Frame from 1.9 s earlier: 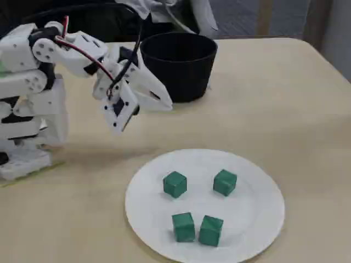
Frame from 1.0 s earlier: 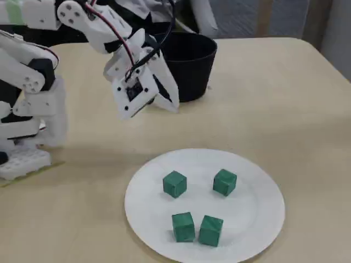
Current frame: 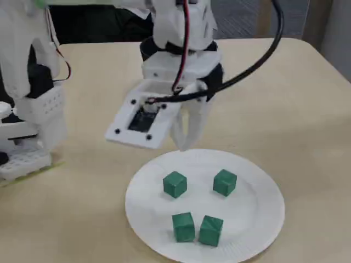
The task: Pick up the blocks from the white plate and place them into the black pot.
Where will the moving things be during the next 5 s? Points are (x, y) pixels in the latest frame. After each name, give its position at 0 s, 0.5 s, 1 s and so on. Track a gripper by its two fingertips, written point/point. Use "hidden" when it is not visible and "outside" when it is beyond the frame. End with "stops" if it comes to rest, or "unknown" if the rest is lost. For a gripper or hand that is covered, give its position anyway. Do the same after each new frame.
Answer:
green cube: (184, 227) (184, 227) (184, 227) (184, 227) (184, 227) (184, 227) (186, 227) (188, 187) (190, 120) (193, 53) hidden
gripper: (185, 150)/(185, 150) (162, 170)/(162, 170) (176, 186)/(185, 209) (179, 196)/(190, 226) (168, 200)/(175, 226) (168, 206)/(176, 233) (181, 228)/(186, 240) (201, 192)/(208, 202) (250, 85)/(261, 84) (208, 31)/(217, 26) (179, 42)/(188, 39)

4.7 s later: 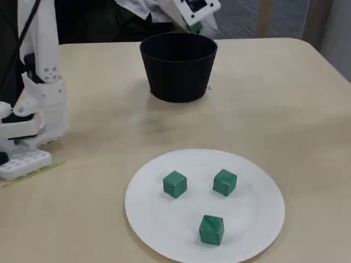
green cube: (212, 230) (212, 230) (212, 230) (212, 230) (212, 230) (212, 230) (209, 225) (215, 215) stops
gripper: (189, 29)/(198, 24) (177, 47)/(186, 43) (196, 56)/(196, 56) (228, 141)/(228, 141) (193, 197)/(193, 197) (197, 217)/(229, 227) (195, 228)/(218, 238) (208, 225)/(224, 231) (206, 209)/(242, 215) (198, 204)/(236, 218) (206, 204)/(232, 223)

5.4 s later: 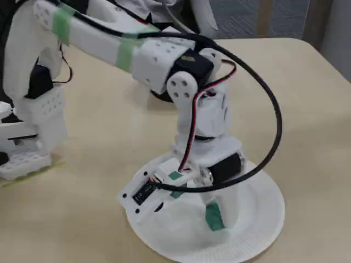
green cube: (218, 216) (243, 211) (280, 37) (242, 34) (204, 31) (188, 36) hidden hidden hidden hidden hidden
gripper: (214, 215)/(230, 229) (236, 215)/(246, 222) (279, 49)/(291, 40) (182, 6)/outside (176, 30)/(183, 26) (186, 43)/(194, 38) (179, 46)/(193, 38) (183, 44)/(192, 37) (197, 119)/(212, 115) (208, 150)/(240, 153) (201, 152)/(232, 166)

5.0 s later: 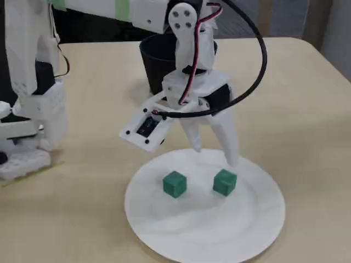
green cube: (225, 182) (225, 182) (226, 182) (229, 178) (254, 77) (230, 47) (193, 41) (180, 42) hidden hidden hidden
gripper: (201, 152)/(232, 166) (201, 170)/(238, 188) (212, 183)/(250, 196) (219, 185)/(230, 190) (267, 82)/(279, 75) (207, 23)/(215, 16) (176, 40)/(184, 35) (177, 46)/(194, 31) (208, 77)/(208, 77) (184, 142)/(184, 142) (158, 160)/(167, 164)

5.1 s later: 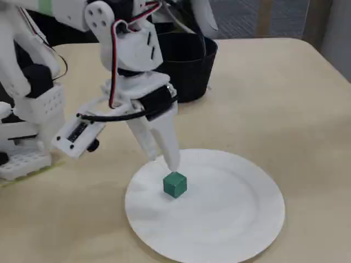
green cube: (175, 184) (175, 184) (175, 184) (195, 163) (228, 128) hidden hidden hidden hidden hidden hidden
gripper: (155, 162)/(173, 172) (157, 176)/(180, 190) (164, 178)/(191, 193) (167, 186)/(189, 198) (212, 160)/(224, 162) (215, 19)/(224, 11) (181, 22)/(188, 14) (174, 45)/(192, 28) (198, 42)/(198, 42) (190, 72)/(190, 72) (172, 106)/(172, 106)

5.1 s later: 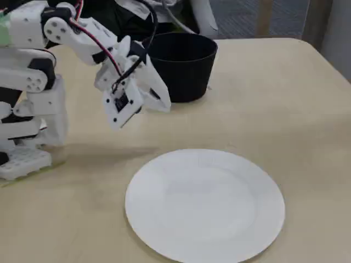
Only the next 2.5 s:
gripper: (169, 110)/(169, 110) (161, 119)/(161, 119) (161, 117)/(161, 117) (161, 117)/(161, 117) (168, 111)/(168, 111) (168, 111)/(168, 111)

